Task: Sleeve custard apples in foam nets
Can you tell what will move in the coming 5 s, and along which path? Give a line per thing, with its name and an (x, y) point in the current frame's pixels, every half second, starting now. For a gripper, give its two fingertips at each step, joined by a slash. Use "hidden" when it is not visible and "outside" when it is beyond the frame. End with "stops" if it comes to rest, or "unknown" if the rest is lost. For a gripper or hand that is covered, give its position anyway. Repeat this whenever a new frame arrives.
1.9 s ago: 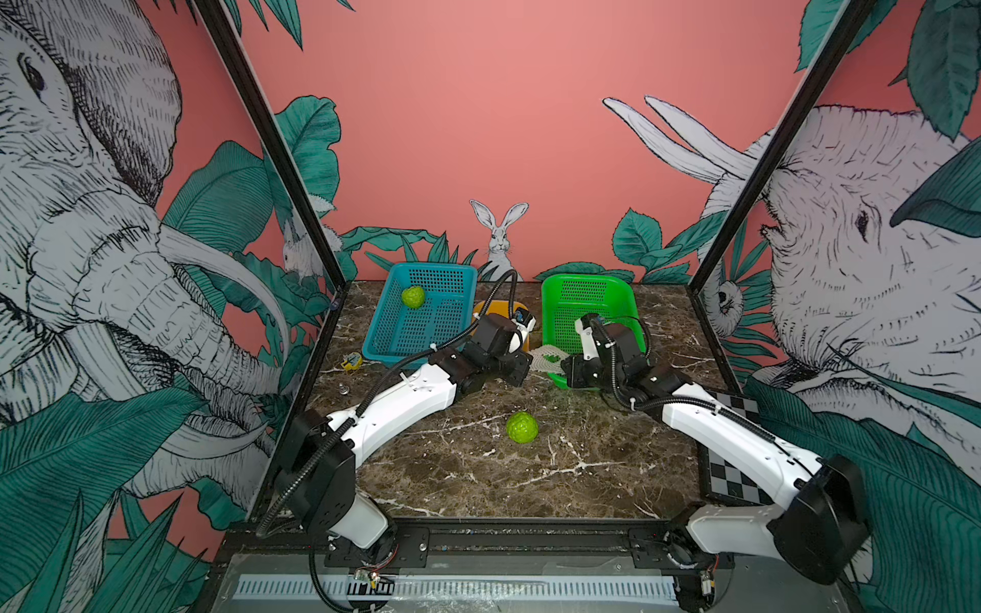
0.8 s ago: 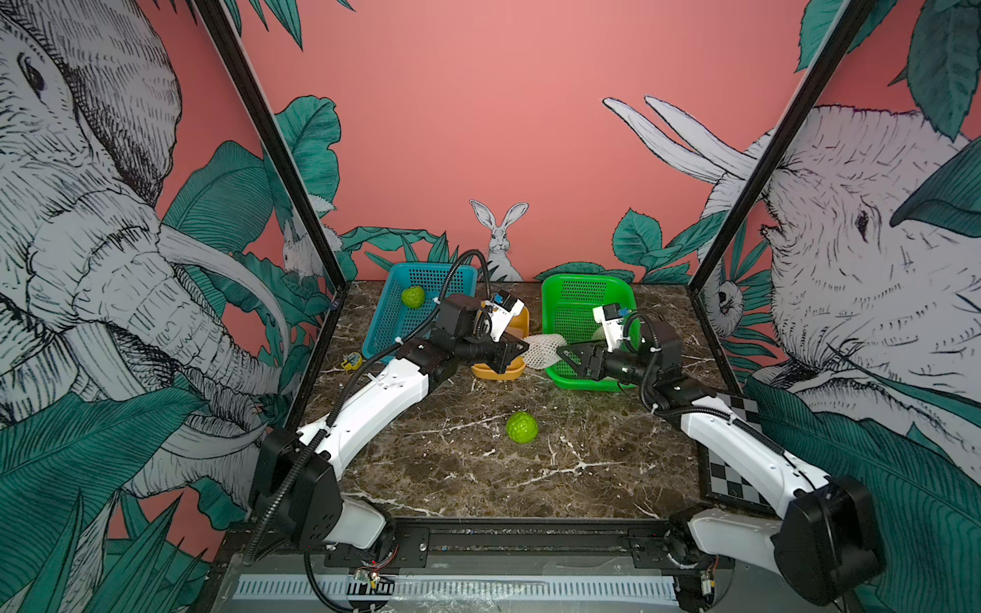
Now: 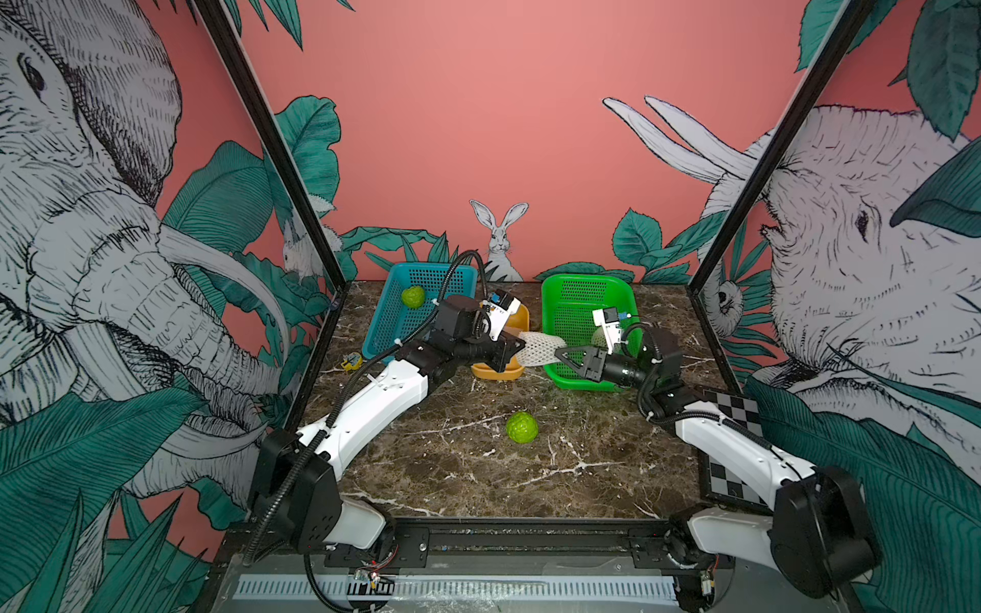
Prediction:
green custard apple: (521, 428) (521, 428) (521, 428) (521, 428) (522, 427) (523, 422) (525, 415) (527, 414) (529, 414) (524, 408) (520, 403)
white foam net: (540, 349) (542, 357) (548, 391) (545, 415) (536, 419) (532, 418) (528, 414) (529, 414) (530, 414) (525, 409) (521, 404)
left gripper: (527, 342)/(526, 346) (517, 351)/(510, 365) (504, 381)/(497, 396) (503, 410)/(497, 426) (508, 421)/(504, 439) (510, 420)/(506, 436) (516, 414)/(511, 431) (526, 408)/(520, 426) (537, 402)/(529, 420) (528, 397)/(520, 416) (521, 393)/(513, 413)
right gripper: (555, 352)/(556, 357) (554, 357)/(555, 361) (556, 388)/(558, 393) (549, 408)/(550, 413) (539, 415)/(541, 420) (532, 416)/(536, 421) (528, 409)/(532, 416) (537, 405)/(541, 414) (546, 402)/(550, 412) (536, 392)/(541, 403) (529, 385)/(533, 396)

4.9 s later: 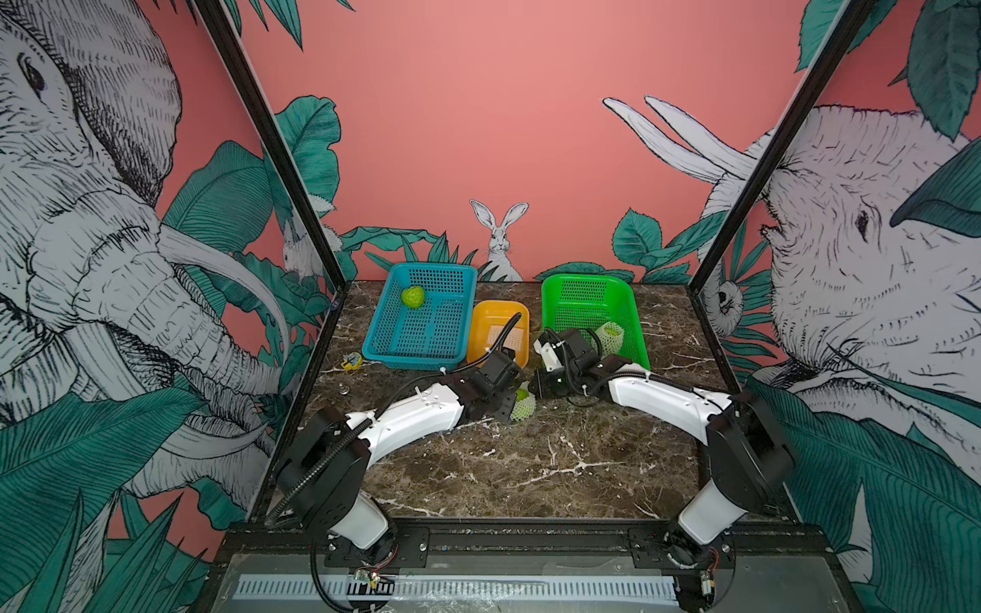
left gripper: (521, 394)/(513, 414) (518, 391)/(512, 411) (515, 389)/(510, 409) (510, 386)/(506, 407) (501, 381)/(498, 404) (492, 376)/(491, 401) (488, 374)/(486, 399) stops
right gripper: (529, 385)/(533, 395) (528, 386)/(533, 397) (526, 387)/(532, 399) (522, 388)/(528, 401) (513, 388)/(520, 405) (503, 388)/(511, 408) (499, 387)/(507, 409) stops

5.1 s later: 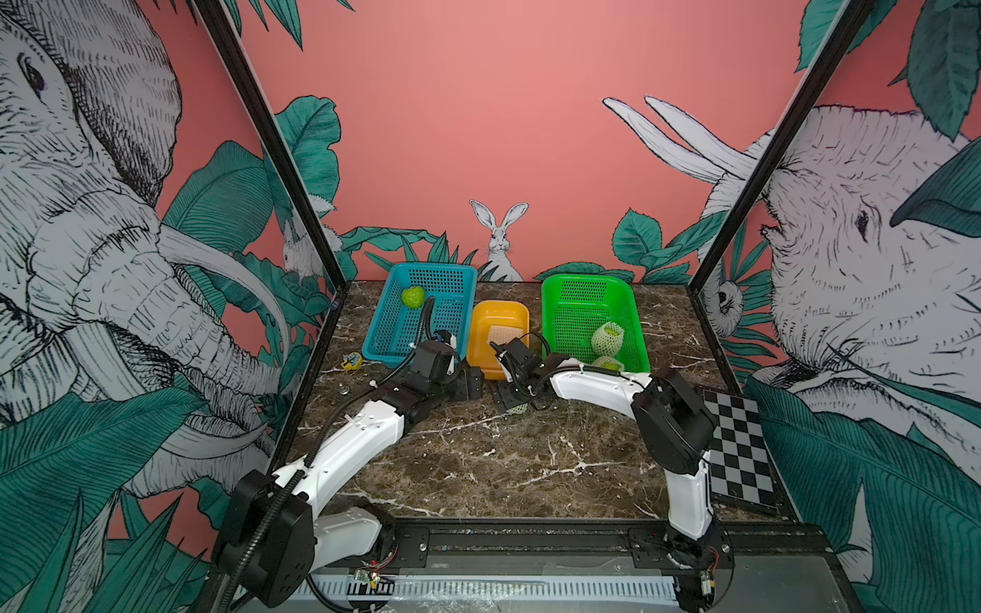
green custard apple: (515, 398) (515, 397) (517, 399) (524, 372) (534, 324) (543, 287) (550, 293) (564, 301) (577, 309) stops
white foam net: (515, 398) (515, 397) (517, 399) (524, 372) (534, 324) (543, 287) (550, 293) (564, 301) (577, 309) stops
right gripper: (494, 386)/(504, 409) (494, 387)/(504, 407) (500, 390)/(510, 405) (511, 366)/(519, 376) (523, 321)/(529, 329) (532, 286)/(537, 292) (539, 290)/(544, 298) (551, 296)/(556, 307) (563, 302)/(568, 315) (565, 303)/(569, 318) (560, 306)/(565, 324)

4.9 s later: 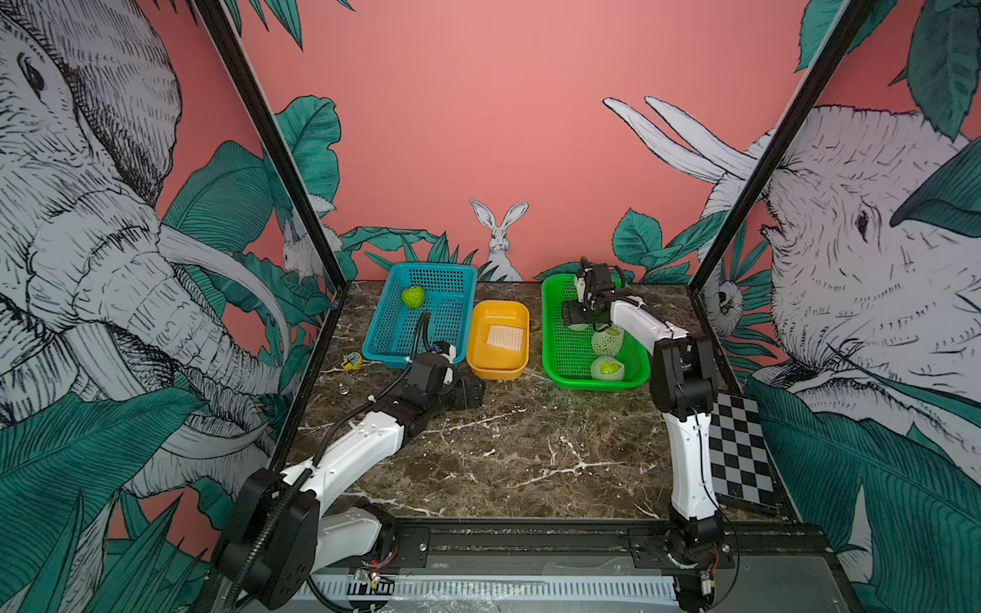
green custard apple: (412, 296) (412, 296) (412, 296) hidden hidden hidden hidden hidden (425, 299) (458, 316) (506, 372)
left gripper: (484, 383)/(481, 405) (485, 378)/(482, 401) (482, 353)/(479, 377) (454, 317)/(456, 339) (434, 292)/(441, 314) (434, 282)/(442, 307) (430, 282)/(437, 304) (431, 285)/(438, 304) (433, 287)/(438, 305) (470, 310)/(467, 329) (518, 369)/(509, 388)
right gripper: (561, 306)/(566, 323) (558, 306)/(562, 325) (559, 294)/(563, 315) (579, 282)/(584, 303) (590, 287)/(597, 309) (586, 302)/(595, 324) (587, 305)/(596, 326) (588, 313)/(597, 334) (588, 322)/(598, 342) (584, 329)/(594, 349) (579, 342)/(590, 362)

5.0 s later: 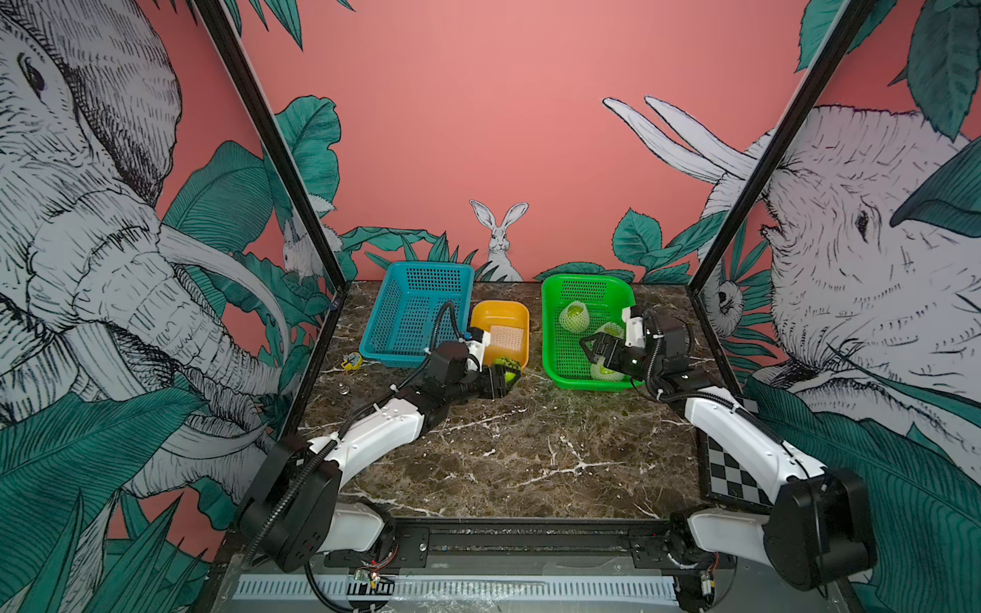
green custard apple: (506, 372) (524, 425) (517, 447) (518, 439) stops
white foam net: (504, 337) (504, 337) (504, 337) (504, 337) (504, 337) (504, 337) (504, 338) (508, 339) (514, 340) (520, 340) (535, 340)
left gripper: (518, 369)/(509, 388) (538, 426)/(529, 443) (535, 432)/(524, 452) (523, 364)/(517, 386) (517, 326)/(513, 348) (516, 322)/(511, 342) (512, 326)/(509, 341) (512, 330)/(509, 339) (514, 330)/(512, 337) (517, 331)/(515, 336) (534, 331)/(532, 334)
right gripper: (579, 342)/(590, 362) (584, 345)/(593, 365) (590, 345)/(598, 365) (590, 340)/(598, 361) (588, 338)/(597, 359) (586, 340)/(595, 360) (586, 340)/(595, 360) (579, 343)/(587, 363) (565, 349)/(575, 369) (552, 354)/(563, 374) (554, 354)/(566, 372)

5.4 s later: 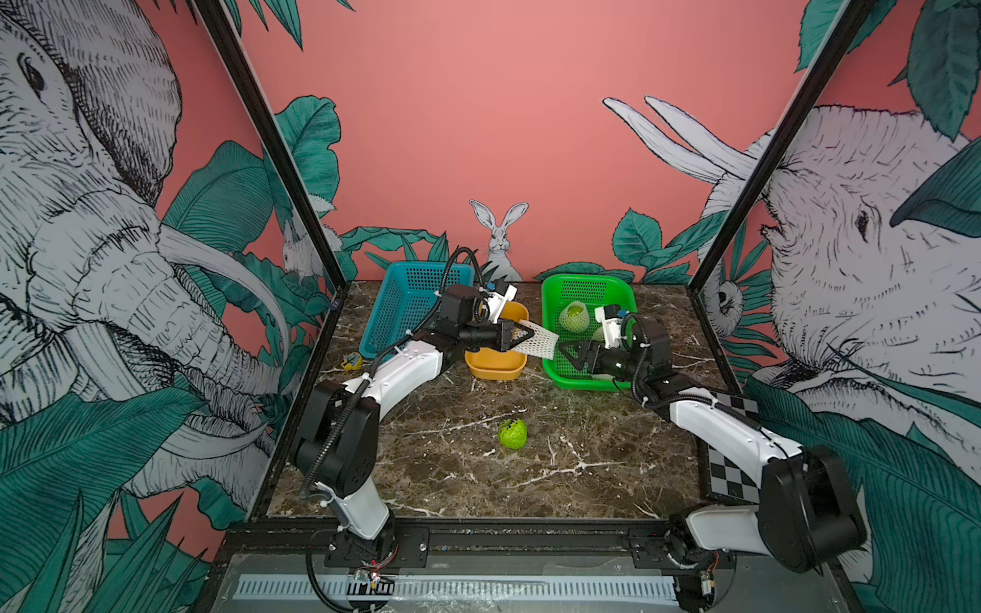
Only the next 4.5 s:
white foam net: (537, 340) (537, 340) (537, 338) (539, 341) (542, 351) (547, 356) stops
left gripper: (535, 331)/(533, 334) (535, 331)/(533, 334) (535, 330)/(533, 333) (535, 331)/(531, 336) (538, 337)/(529, 348) (546, 348)/(537, 364) (557, 353)/(547, 368) (549, 350)/(542, 365) stops
right gripper: (558, 346)/(572, 365) (555, 343)/(567, 362) (556, 341)/(563, 352) (556, 340)/(559, 347) (557, 345)/(559, 350) (557, 348)/(559, 353) (553, 346)/(556, 352) (552, 347)/(555, 353) (548, 351)/(552, 357) (549, 356)/(552, 362)

